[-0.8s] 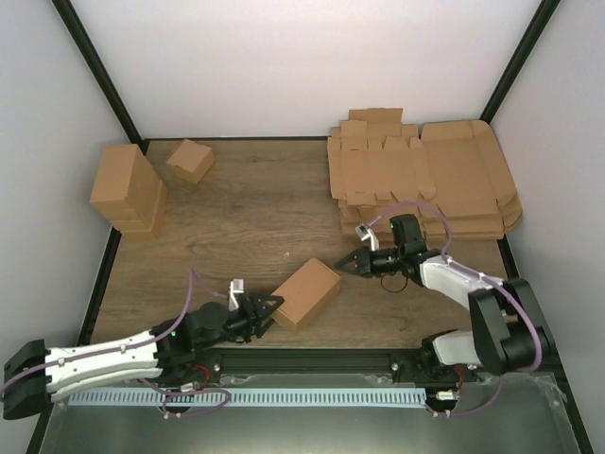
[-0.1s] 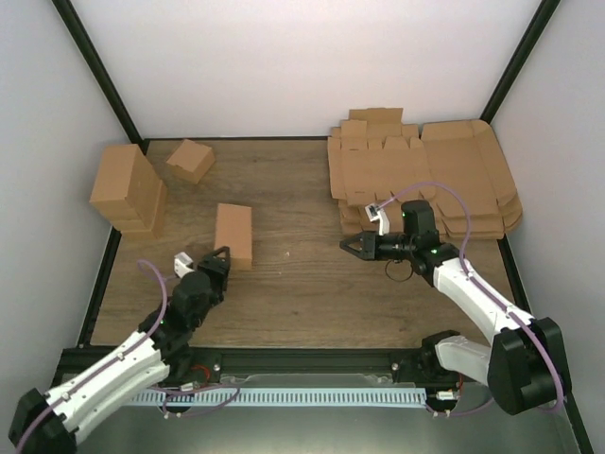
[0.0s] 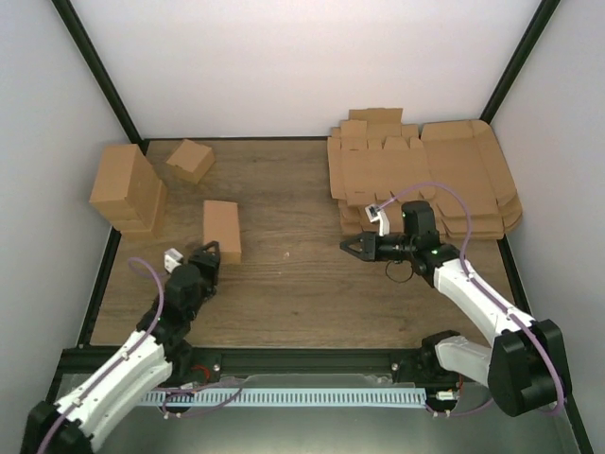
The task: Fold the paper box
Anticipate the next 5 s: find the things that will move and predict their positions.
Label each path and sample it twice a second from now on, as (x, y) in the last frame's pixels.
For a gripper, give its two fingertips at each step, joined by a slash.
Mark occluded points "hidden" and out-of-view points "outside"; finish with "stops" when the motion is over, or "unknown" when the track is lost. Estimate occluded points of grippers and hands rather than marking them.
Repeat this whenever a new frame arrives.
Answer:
folded brown cardboard box: (222, 232) (209, 229) (196, 225) (189, 222) (189, 219) (188, 216) (184, 213) (179, 211) (177, 210) stops
robot's left gripper: (215, 255)/(217, 243) (188, 240)/(191, 227) (178, 239)/(182, 220) (163, 259)/(173, 229) (183, 248)/(185, 245) (196, 253)/(196, 253) (188, 234)/(188, 234) (190, 228)/(190, 228) (217, 203)/(217, 203) (200, 206)/(200, 206) (190, 208)/(190, 208)

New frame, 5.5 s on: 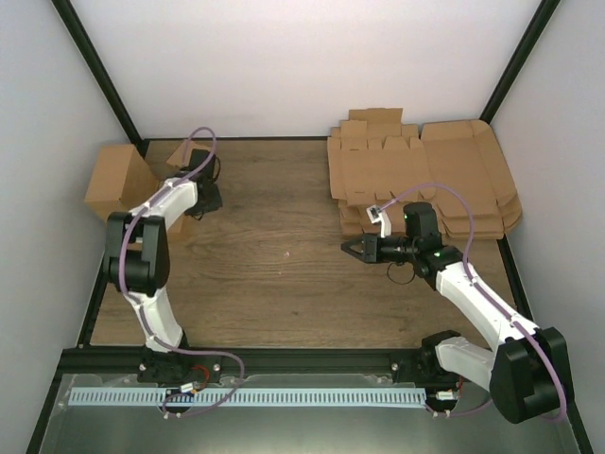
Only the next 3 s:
robot's left gripper: (199, 206)/(207, 204) (219, 221)/(240, 218) (205, 237)/(236, 236) (182, 235)/(215, 228) (160, 229)/(193, 218) (167, 217)/(200, 211) (164, 209)/(197, 204)
robot's right gripper: (343, 246)/(345, 246) (359, 232)/(374, 228) (366, 245)/(394, 238) (368, 242)/(398, 237) (384, 225)/(417, 225) (389, 218)/(424, 214) (391, 213)/(424, 210)

